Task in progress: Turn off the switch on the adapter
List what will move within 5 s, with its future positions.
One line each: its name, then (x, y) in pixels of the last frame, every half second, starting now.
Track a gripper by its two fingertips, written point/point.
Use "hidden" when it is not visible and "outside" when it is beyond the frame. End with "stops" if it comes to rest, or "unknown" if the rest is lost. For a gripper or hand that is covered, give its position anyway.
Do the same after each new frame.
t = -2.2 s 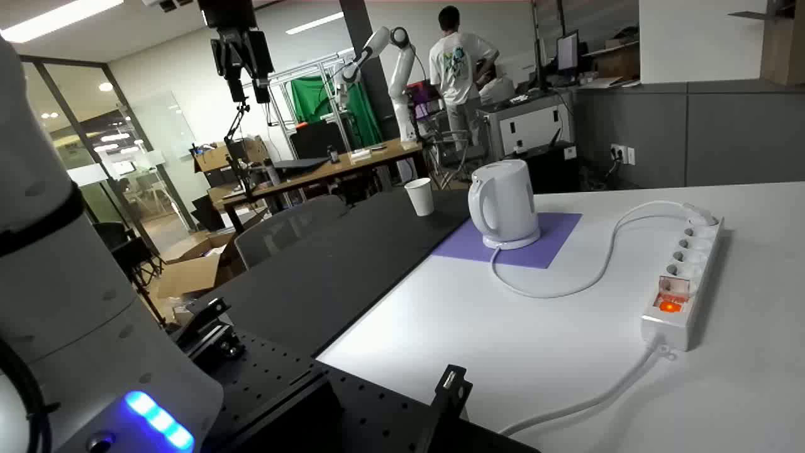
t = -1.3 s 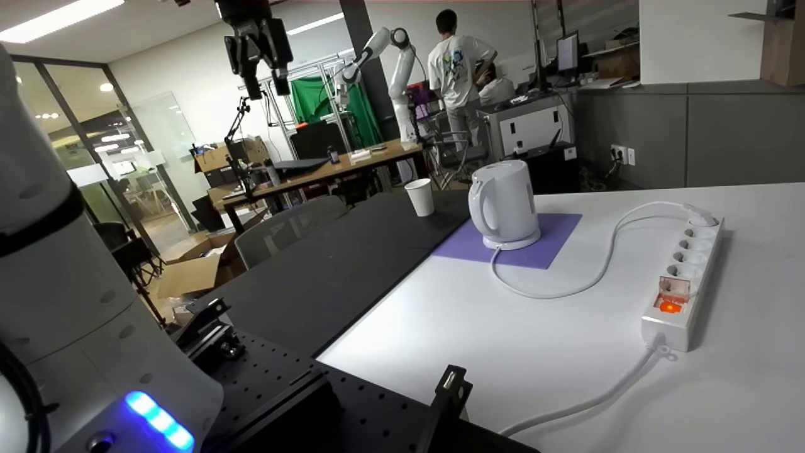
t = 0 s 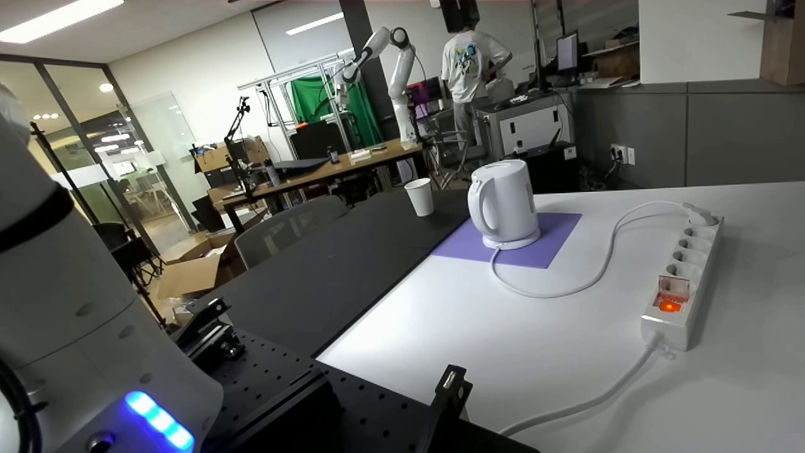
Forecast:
black two-finger gripper: (454, 31)/(467, 26) (499, 81)/(509, 77) (544, 130)/(552, 127) (607, 189)/(614, 186) (667, 240)/(675, 237) (683, 250)/(691, 247) (680, 253)/(686, 250) (679, 264)/(685, 261) (681, 280)/(686, 277) (682, 297)/(686, 293) (677, 302)/(681, 298)

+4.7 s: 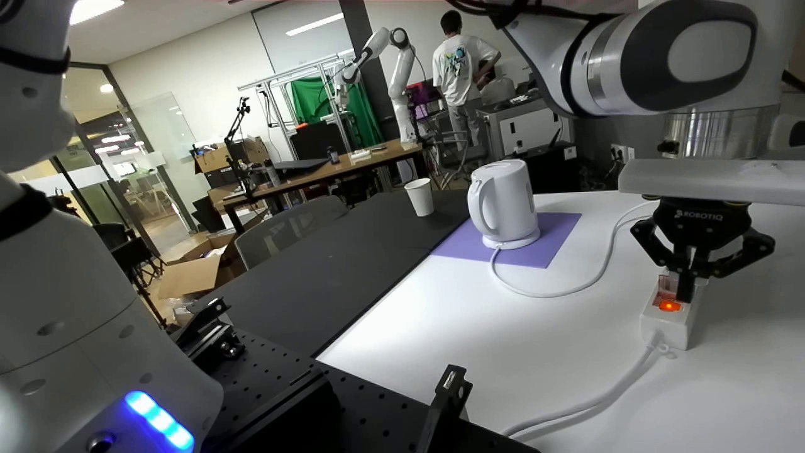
white power strip with orange switch: (683, 282) (682, 281) (682, 281) (683, 278) (685, 273) (686, 271) (686, 271) (684, 269) (680, 265) stops
black two-finger gripper: (683, 302)/(687, 298) (674, 301)/(678, 298) (665, 301)/(670, 297) (667, 298)/(672, 294) (676, 294)/(680, 290) (673, 295)/(676, 292) (668, 298)/(672, 295) (663, 294)/(667, 290) (652, 282)/(656, 279) (641, 270)/(646, 268) (635, 206)/(642, 203)

